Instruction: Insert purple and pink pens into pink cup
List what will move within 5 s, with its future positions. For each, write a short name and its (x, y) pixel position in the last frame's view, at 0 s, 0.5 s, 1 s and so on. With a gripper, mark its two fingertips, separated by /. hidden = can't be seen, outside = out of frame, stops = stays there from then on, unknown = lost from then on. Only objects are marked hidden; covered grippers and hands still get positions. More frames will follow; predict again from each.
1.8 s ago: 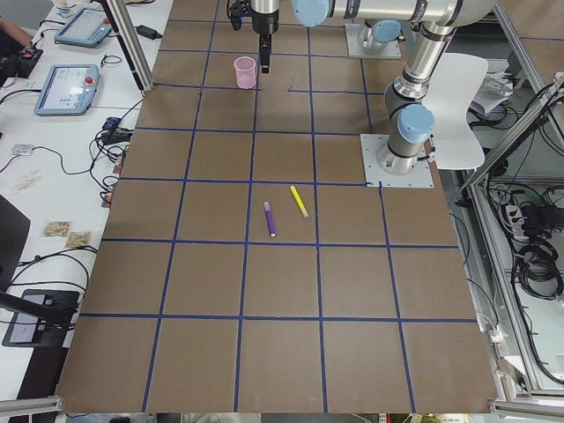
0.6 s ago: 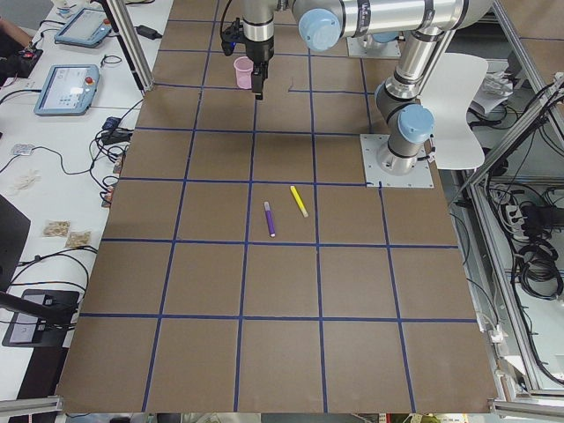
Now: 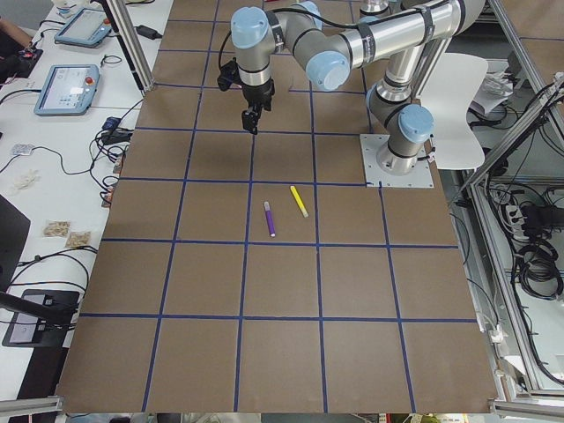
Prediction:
purple pen: (270, 219) (270, 219) (270, 219) hidden hidden hidden hidden hidden hidden (261, 160) (259, 114)
pink pen: hidden hidden (272, 0) hidden hidden hidden hidden hidden hidden (237, 47) (242, 68)
robot's left gripper: (255, 133)/(267, 111) (248, 168)/(268, 149) (248, 192)/(273, 183) (256, 210)/(281, 207) (261, 223)/(286, 222) (262, 225)/(285, 225) (271, 225)/(277, 225) (269, 224)/(271, 224) (264, 205)/(266, 204) (262, 163)/(264, 161) (264, 116)/(265, 114)
robot's right gripper: outside outside (271, 2)/outside (272, 6)/outside (270, 6)/(267, 1) (268, 3)/(267, 1) outside outside (230, 22)/(228, 20) (229, 46)/(227, 43) (235, 56)/(232, 54)

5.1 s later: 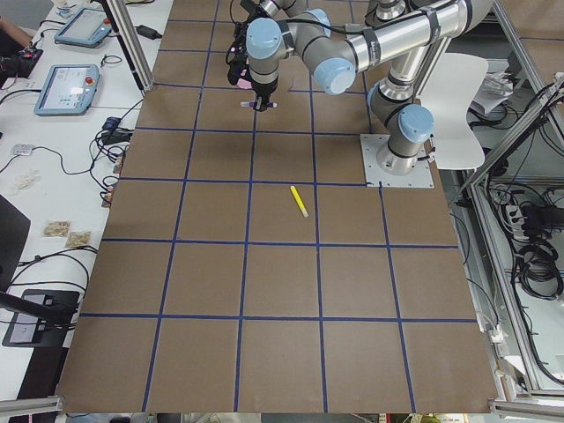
purple pen: (258, 105) (256, 85) (253, 65) (251, 55) (250, 57) (248, 63) (248, 68) stops
robot's left gripper: (265, 108)/(265, 106) (266, 81)/(267, 79) (266, 58)/(265, 56) (262, 46)/(260, 44) (257, 46)/(255, 45) (255, 41)/(253, 40) (254, 46)/(252, 45) (260, 50)/(243, 44) (254, 49)/(234, 38) (257, 60)/(243, 42) (264, 68)/(265, 52)
robot's right gripper: (235, 57)/(233, 54) (236, 57)/(229, 49) (232, 38)/(225, 28) (244, 12)/(241, 2) outside outside outside outside outside outside outside

